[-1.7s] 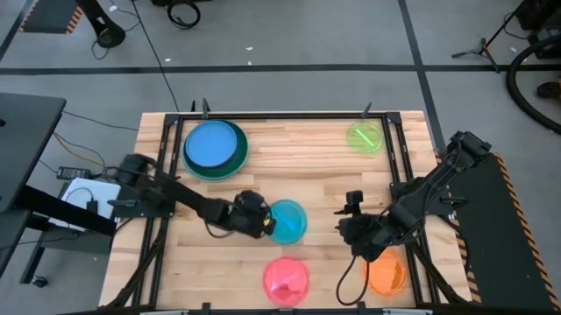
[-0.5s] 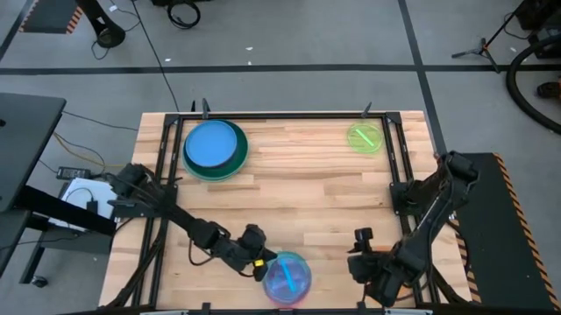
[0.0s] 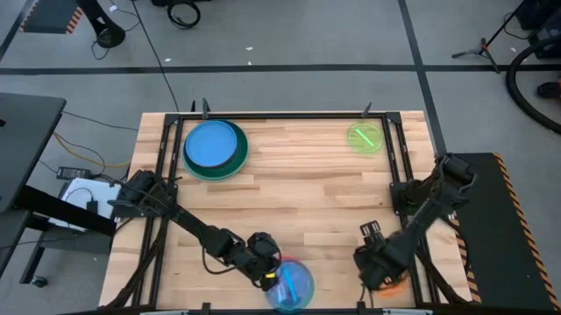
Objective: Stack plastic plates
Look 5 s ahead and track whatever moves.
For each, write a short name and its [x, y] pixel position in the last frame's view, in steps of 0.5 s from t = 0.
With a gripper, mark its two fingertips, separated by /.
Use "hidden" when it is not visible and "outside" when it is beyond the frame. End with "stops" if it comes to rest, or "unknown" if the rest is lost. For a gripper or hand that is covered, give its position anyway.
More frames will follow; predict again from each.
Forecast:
translucent orange plate: [383, 271] [383, 271] [384, 272] [381, 275] [358, 271] [327, 274] [297, 277] [286, 281] stops
translucent green plate: [365, 137] [365, 137] [365, 137] [365, 137] [365, 137] [365, 137] [365, 137] [365, 137] [365, 137] [365, 136] [355, 151]
robot's left gripper: [279, 265]/[280, 266] [277, 258]/[278, 261] [263, 237]/[265, 242] [261, 235]/[262, 240] [234, 223]/[233, 228] [227, 225]/[227, 230] [226, 223]/[226, 230] [223, 215]/[223, 222] [224, 216]/[224, 222] [219, 207]/[218, 215] [213, 189]/[213, 197]
robot's right gripper: [379, 259]/[373, 247] [371, 255]/[365, 244] [374, 258]/[369, 249] [371, 260]/[371, 259] [353, 245]/[353, 245] [312, 247]/[312, 247] [303, 260]/[303, 259] [300, 227]/[303, 219] [336, 157]/[339, 149] [359, 156]/[363, 149] [362, 151]/[364, 148]

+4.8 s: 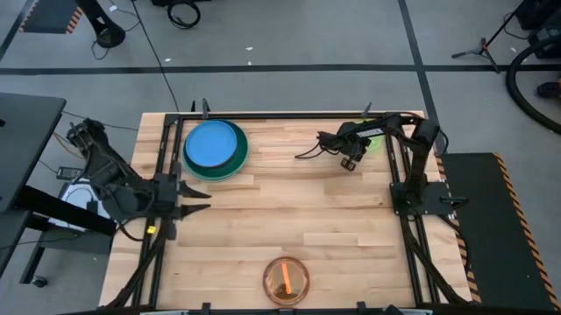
translucent blue plate: [286, 281] [286, 281] [286, 281] [286, 281] [286, 281] [286, 281] [286, 281] [286, 281] [286, 281] [287, 277] [278, 235]
translucent pink plate: [286, 281] [286, 281] [286, 281] [286, 281] [286, 281] [286, 281] [286, 281] [286, 281] [286, 281] [287, 277] [278, 235]
translucent orange plate: [286, 281] [286, 281] [286, 281] [286, 281] [286, 281] [286, 281] [286, 281] [286, 281] [286, 281] [287, 277] [278, 235]
translucent green plate: [366, 136] [340, 174] [315, 212] [289, 250] [288, 273] [286, 282] [285, 281] [285, 281] [286, 280] [287, 277] [278, 235]
robot's left gripper: [211, 197]/[211, 205] [209, 171]/[210, 179] [207, 179]/[207, 186] [209, 209]/[208, 217] [209, 234]/[207, 241] [217, 244]/[216, 251] [247, 262]/[242, 275] [264, 278]/[258, 290] [268, 278]/[262, 289] [272, 278]/[267, 284] [270, 263]/[270, 264]
robot's right gripper: [361, 153]/[365, 147] [359, 152]/[359, 151] [331, 170]/[331, 170] [311, 249]/[311, 249] [304, 279]/[303, 279] [311, 279]/[305, 278] [317, 276]/[309, 272] [324, 279]/[317, 274] [324, 282]/[317, 277] [315, 272]/[309, 267] [305, 255]/[302, 249]

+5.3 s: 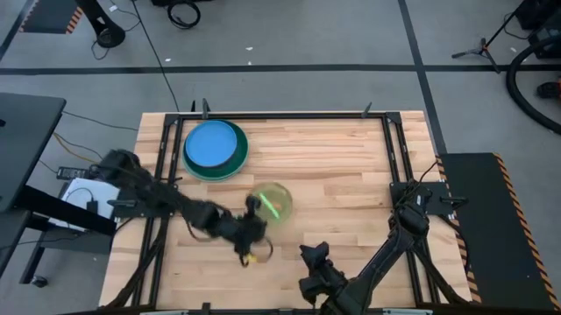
translucent blue plate: [270, 204] [229, 162] [212, 143] stops
translucent pink plate: [270, 204] [229, 162] [212, 143] stops
translucent orange plate: [270, 204] [229, 162] [212, 143] stops
translucent green plate: [270, 204] [229, 162] [212, 143] stops
robot's left gripper: [268, 225]/[268, 225] [238, 174]/[238, 175] [220, 150]/[221, 150] [227, 151]/[228, 151] [221, 155]/[221, 155] [217, 152]/[218, 153] [222, 145]/[228, 153] [235, 157]/[234, 164] [228, 166]/[228, 166] [217, 186]/[217, 186] [215, 183]/[215, 183]
robot's right gripper: [302, 252]/[301, 245] [301, 258]/[302, 250] [304, 221]/[306, 213] [297, 201]/[298, 198] [317, 152]/[317, 152] [319, 158]/[319, 158] [324, 141]/[323, 141] [335, 141]/[335, 141] [353, 156]/[353, 156] [357, 161]/[357, 160] [353, 171]/[353, 170]

